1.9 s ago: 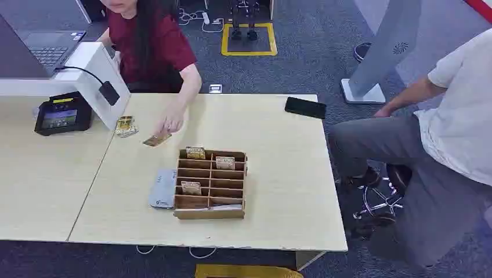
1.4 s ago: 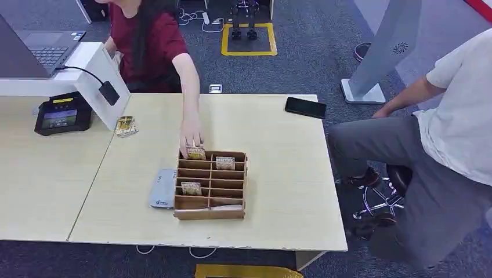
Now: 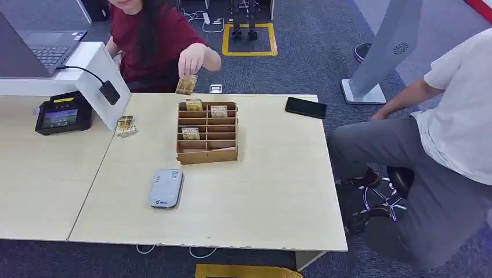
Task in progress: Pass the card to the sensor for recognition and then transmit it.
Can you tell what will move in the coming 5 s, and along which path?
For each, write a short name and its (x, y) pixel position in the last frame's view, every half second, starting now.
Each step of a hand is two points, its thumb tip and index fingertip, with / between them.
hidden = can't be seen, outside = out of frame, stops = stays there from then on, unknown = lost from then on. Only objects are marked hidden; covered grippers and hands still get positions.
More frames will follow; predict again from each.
gold printed card: (186, 84) (214, 127) (219, 138) (218, 141) stops
five-fingered robot hand: outside outside outside (108, 235)/(55, 211) (114, 238)/(66, 213) (101, 223)/(59, 193) (84, 213)/(46, 175) (82, 214)/(46, 174) (85, 214)/(51, 175) (82, 209)/(64, 182) (88, 211)/(59, 177)
woman's right hand (as seen): (181, 75)/(188, 76) (203, 119)/(209, 123) (199, 130)/(204, 135) (188, 133)/(192, 137) (185, 138)/(187, 146) (187, 118)/(190, 125) (188, 105)/(191, 110) (187, 108)/(189, 112) (187, 110)/(189, 114) (188, 110)/(190, 114) (206, 107)/(210, 113)
man's left hand (as seen): (377, 120)/(370, 120) (381, 119)/(374, 119) (387, 117)/(380, 117) (393, 114)/(387, 115) (395, 113)/(389, 114) (399, 113)/(392, 114) outside outside outside outside outside

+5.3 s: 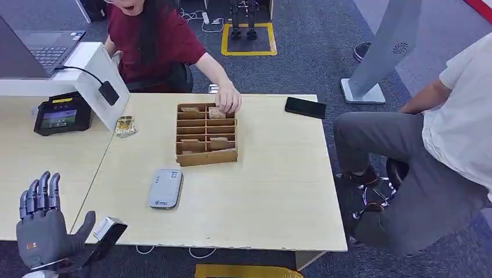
wooden card organizer: (207, 134) (207, 134) (210, 139) (216, 151) (223, 170) (224, 177) stops
gold printed card: (126, 124) (126, 124) (126, 124) (126, 124) (126, 124) (126, 124) (126, 124) (127, 124) (130, 121) (148, 135) (130, 167)
gold printed card: (219, 143) (219, 143) (221, 149) (228, 163) (237, 182) (238, 190) stops
gold printed card: (191, 144) (191, 144) (193, 149) (199, 163) (205, 183) (206, 190) stops
gold printed card: (191, 114) (191, 114) (194, 118) (200, 130) (207, 147) (207, 153) stops
gold printed card: (217, 115) (218, 121) (222, 126) (230, 139) (238, 157) (239, 163) stops
five-fingered robot hand: (91, 213)/(57, 174) (92, 213)/(53, 174) (77, 203)/(30, 168) (59, 194)/(30, 173) (54, 188)/(45, 175) (67, 183)/(42, 159) (71, 181)/(40, 156) (75, 185)/(29, 152) (77, 194)/(47, 163) (85, 198)/(41, 160) (96, 204)/(58, 161)
woman's right hand (as seen): (218, 106)/(222, 111) (218, 114)/(223, 123) (207, 111)/(219, 117) (203, 118)/(222, 123) (205, 135)/(231, 143) (192, 133)/(206, 142) (156, 121)/(152, 130) (124, 117)/(120, 124) (130, 111)/(126, 115) (148, 127)/(152, 130) (128, 154)/(135, 158)
woman's left hand (as seen): outside outside outside outside outside outside outside (34, 25)/(18, 20) (38, 37)/(22, 30) outside outside

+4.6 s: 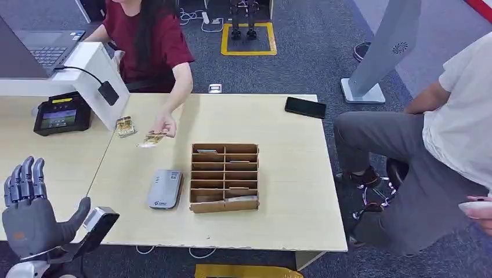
gold printed card: (152, 139) (124, 174) (104, 194) (98, 192) (101, 190) (111, 191) (134, 187) (153, 177) (158, 174) (158, 183) (159, 185)
five-fingered robot hand: (87, 199)/(41, 160) (98, 205)/(62, 162) (104, 206)/(82, 169) (101, 200)/(95, 181) (101, 196)/(98, 184) (109, 194)/(106, 185) (132, 190)/(127, 180) (151, 180)/(146, 170) (158, 176)/(152, 168) (159, 184)/(154, 176) (160, 187)/(155, 178)
woman's right hand (as seen): (151, 132)/(158, 134) (123, 160)/(129, 164) (102, 176)/(109, 181) (96, 159)/(101, 163) (93, 72)/(92, 74) (96, 17)/(93, 14) (100, 13)/(99, 2) (97, 13)/(90, 3) (117, 3)/(101, 9) (124, 6)/(105, 12) (127, 7)/(107, 15)
man's right hand (as seen), with wristwatch: (469, 197)/(463, 209) (467, 197)/(461, 209) (466, 197)/(461, 209) (468, 196)/(461, 206) (473, 187)/(458, 197) (459, 171)/(441, 180) (420, 153)/(404, 162) (385, 155)/(374, 164) (376, 164)/(366, 174) (365, 164)/(357, 174) (362, 165)/(354, 175)

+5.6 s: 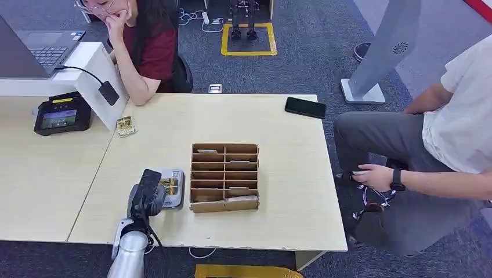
wooden card organizer: (224, 178) (226, 178) (227, 177) (241, 177) stops
gray card reader: (168, 188) (171, 187) (175, 185) (188, 181) stops
gold printed card: (161, 187) (168, 185) (175, 183) (181, 179) (152, 150) (130, 130) (117, 107) (117, 104) (121, 102) (123, 84) (125, 123)
gold printed card: (238, 190) (239, 190) (241, 190) (257, 188) stops
gold printed card: (206, 191) (207, 191) (208, 190) (224, 192) stops
gold printed card: (208, 154) (209, 154) (211, 154) (224, 154) (224, 151) stops
gold printed card: (240, 164) (241, 164) (241, 164) (255, 163) stops
five-fingered robot hand: (162, 188)/(157, 180) (171, 186)/(165, 177) (180, 184)/(172, 174) (183, 180)/(175, 172) (152, 152)/(141, 146) (129, 133)/(120, 126) (116, 110)/(107, 102) (118, 107)/(111, 97) (131, 114)/(103, 78) (145, 131)/(111, 86) (191, 189)/(169, 136)
woman's right hand (as seen): (128, 9)/(108, 18) (133, 11)/(113, 19) (137, 13)/(117, 21) (137, 12)/(117, 20) (135, 10)/(114, 16) (120, 28)/(107, 29) (128, 106)/(123, 99) (123, 108)/(118, 102) (121, 101)/(117, 94) (130, 78)/(125, 82) (127, 118)/(123, 125)
man's right hand (as seen), with wristwatch: (360, 167)/(353, 177) (363, 160)/(355, 169) (367, 153)/(357, 161) (385, 131)/(370, 137) (389, 120)/(372, 124) (379, 114)/(364, 116) (371, 110)/(355, 110) (373, 111)/(357, 111) (375, 114)/(358, 115) (448, 122)/(429, 122) (461, 130)/(449, 128)

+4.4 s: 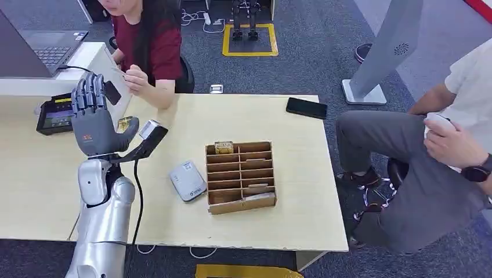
wooden card organizer: (241, 177) (241, 177) (241, 177) (241, 177) (237, 181) (233, 184) (232, 184) (230, 184) stops
gray card reader: (188, 181) (188, 181) (185, 181) (174, 181) stops
gold printed card: (122, 77) (124, 115) (127, 122) stops
gold printed card: (258, 188) (258, 188) (258, 188) (258, 188) (251, 195) (243, 202) stops
gold printed card: (224, 192) (224, 192) (224, 192) hidden hidden hidden (211, 196) stops
gold printed card: (224, 150) (224, 150) (224, 150) (224, 150) (223, 153) (220, 157) (219, 158) (216, 158) stops
gold printed card: (255, 163) (255, 163) (255, 163) (255, 163) (252, 169) (248, 175) (247, 174) (245, 173) stops
five-fingered robot hand: (135, 120)/(100, 76) (181, 177)/(158, 126) (207, 215)/(200, 162) (229, 235)/(241, 190) (231, 229)/(240, 184) (227, 217)/(228, 170) (219, 208)/(217, 161) (217, 207)/(215, 161) (214, 206)/(212, 160) (211, 206)/(211, 160) (210, 209)/(210, 163)
woman's right hand (as seen): (131, 70)/(125, 73) (127, 110)/(123, 116) (159, 155)/(164, 161) (190, 155)/(197, 154) (197, 151)/(203, 152) (198, 150)/(205, 153) (193, 141)/(199, 139) (162, 92)/(164, 91) (131, 43)/(129, 43) (116, 15)/(112, 17) (124, 16)/(119, 15)
man's right hand (as seen), with wristwatch: (446, 121)/(425, 121) (459, 128)/(445, 127) (437, 137)/(424, 138) (425, 139)/(410, 141) (422, 139)/(407, 142) (421, 139)/(406, 142) (421, 141)/(405, 144) (422, 142)/(406, 145) stops

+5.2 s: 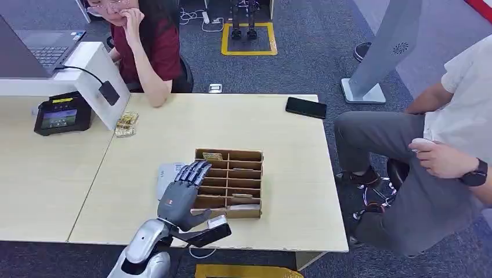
gold printed card: (208, 197) (208, 197) (208, 197) (208, 197) (208, 198) (207, 200) (192, 172) (156, 101) (125, 92) (95, 82) (98, 82)
five-fingered robot hand: (209, 211)/(210, 164) (206, 214)/(208, 167) (206, 214)/(208, 168) (207, 215)/(209, 169) (206, 212)/(208, 176) (203, 207)/(206, 187) (185, 174)/(188, 164) (144, 99)/(146, 90) (116, 91)/(117, 82) (89, 84)/(88, 74) (93, 83)/(91, 73)
woman's right hand (as seen): (126, 15)/(121, 12) (136, 20)/(144, 10) (140, 26)/(148, 14) (140, 27)/(149, 15) (140, 27)/(148, 14) (140, 26)/(148, 13) (138, 26)/(142, 14) (131, 25)/(127, 18) (121, 54)/(117, 38) (110, 83)/(108, 59) (113, 85)/(108, 74)
man's right hand (as seen), with wristwatch: (425, 142)/(410, 145) (426, 142)/(410, 145) (427, 143)/(412, 146) (429, 143)/(414, 147) outside outside outside (489, 83)/(484, 91) (451, 80)/(441, 88) (412, 77)/(397, 84) (406, 83)/(389, 88)

